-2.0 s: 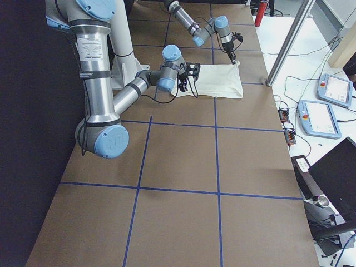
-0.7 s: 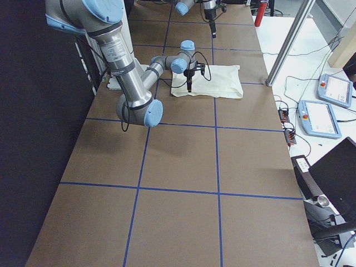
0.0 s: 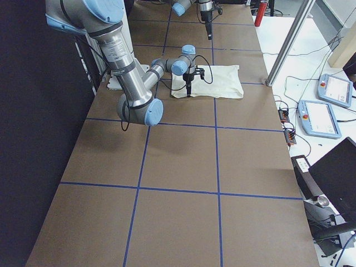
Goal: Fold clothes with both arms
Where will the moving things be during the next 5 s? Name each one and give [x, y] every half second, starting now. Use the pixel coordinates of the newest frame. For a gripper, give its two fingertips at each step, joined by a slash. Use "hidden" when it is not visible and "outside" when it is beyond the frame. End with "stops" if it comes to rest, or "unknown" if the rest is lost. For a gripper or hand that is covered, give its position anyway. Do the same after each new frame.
robot's left gripper: [209, 36]/[210, 40] [209, 37]/[210, 41] [209, 37]/[209, 42] [208, 38]/[209, 42] [207, 39]/[207, 43] [195, 48]/[197, 52] [177, 61]/[181, 65] [173, 65]/[177, 69] [172, 66]/[175, 70] stops
robot's right gripper: [188, 89]/[188, 97] [189, 89]/[190, 97] [190, 90]/[191, 98] [194, 93]/[195, 102] [201, 96]/[203, 105] [201, 80]/[203, 90] [198, 71]/[199, 82] stops

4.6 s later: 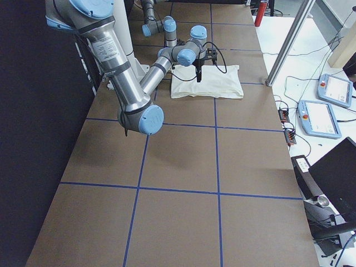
robot's left gripper: [173, 69]/[174, 69] [173, 67]/[173, 67] [172, 65]/[173, 66] [172, 66]/[172, 66] [172, 66]/[172, 66] [172, 66]/[172, 67] [172, 66]/[172, 67] [172, 66]/[172, 67] [172, 66]/[172, 67] [172, 65]/[172, 65] [163, 60]/[163, 61]
robot's right gripper: [197, 71]/[199, 82] [195, 71]/[194, 82] [185, 76]/[179, 85] [175, 86]/[167, 94] [175, 88]/[167, 96] [177, 88]/[170, 96] [177, 89]/[170, 96] [177, 90]/[171, 95] [176, 90]/[176, 91] [176, 87]/[176, 88] [165, 79]/[164, 79]

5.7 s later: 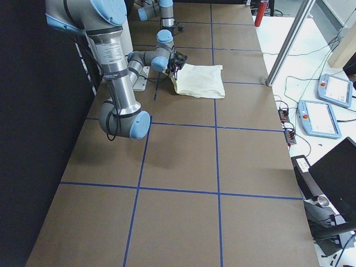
cream folded shirt: [196, 79] [202, 80] [205, 80] [208, 81] [208, 80] [208, 80] [208, 80] [208, 80] [204, 79] [200, 79] [199, 78]
robot's left gripper: [168, 57]/[168, 58] [197, 56]/[197, 56] [212, 58]/[213, 58] [221, 60]/[225, 62] [221, 56]/[225, 59] [212, 58]/[216, 60] [208, 63]/[212, 64] [201, 68]/[205, 67] [190, 65]/[192, 65] [178, 69]/[181, 68] [178, 66]/[180, 64]
robot's right gripper: [173, 73]/[173, 74] [198, 74]/[198, 74] [214, 82]/[214, 82] [222, 81]/[217, 86] [232, 78]/[225, 88] [238, 79]/[232, 90] [240, 79]/[235, 91] [241, 79]/[235, 91] [241, 78]/[235, 90] [241, 80]/[236, 91] [241, 81]/[236, 93]

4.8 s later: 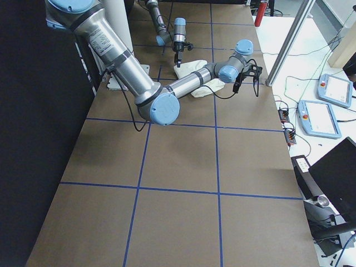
robot's left gripper: [177, 70]/[179, 69] [184, 58]/[186, 57] [206, 34]/[206, 33] [226, 2]/[224, 6] outside outside outside outside stops
robot's right gripper: [241, 81]/[236, 92] [241, 82]/[236, 93] [241, 92]/[238, 105] [236, 123]/[238, 138] [216, 159]/[220, 177] [205, 165]/[207, 184] [200, 164]/[200, 184] [195, 169]/[194, 188] stops

